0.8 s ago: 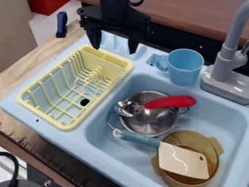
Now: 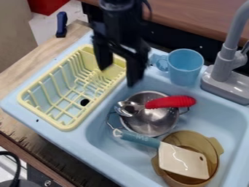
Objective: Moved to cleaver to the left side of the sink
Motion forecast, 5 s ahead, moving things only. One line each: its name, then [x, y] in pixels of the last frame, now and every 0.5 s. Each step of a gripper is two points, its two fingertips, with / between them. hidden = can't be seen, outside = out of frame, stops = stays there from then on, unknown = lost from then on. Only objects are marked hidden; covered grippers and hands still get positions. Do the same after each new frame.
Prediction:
toy cleaver with teal handle: [167, 155] [167, 155] [167, 155] [167, 155] [167, 151] [166, 147] [159, 142] [151, 126] [139, 99] [116, 74] [105, 58]
amber transparent pot: [188, 160] [188, 160] [188, 160] [188, 160] [189, 158] [191, 156] stops
black robot gripper: [103, 69]/[131, 86] [127, 113]/[132, 136] [137, 128]/[133, 156] [139, 133]/[132, 163] [137, 137]/[131, 156] [133, 139]/[130, 147] [124, 135]/[123, 143] [108, 126]/[109, 133] [95, 110]/[100, 115] [86, 93]/[97, 96] [90, 84]/[103, 85]

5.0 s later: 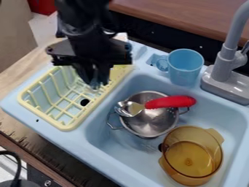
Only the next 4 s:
toy cleaver with teal handle: [105, 58] [106, 57] [105, 59] [103, 62] [100, 64] [98, 66] stops
black robot gripper: [90, 84]/[103, 85] [98, 83]/[112, 82] [102, 83]/[116, 80] [97, 86]/[116, 80] [91, 88]/[117, 80] [87, 89]/[119, 79] [87, 80]/[123, 72] [98, 91]/[137, 92] [84, 88]/[123, 92]

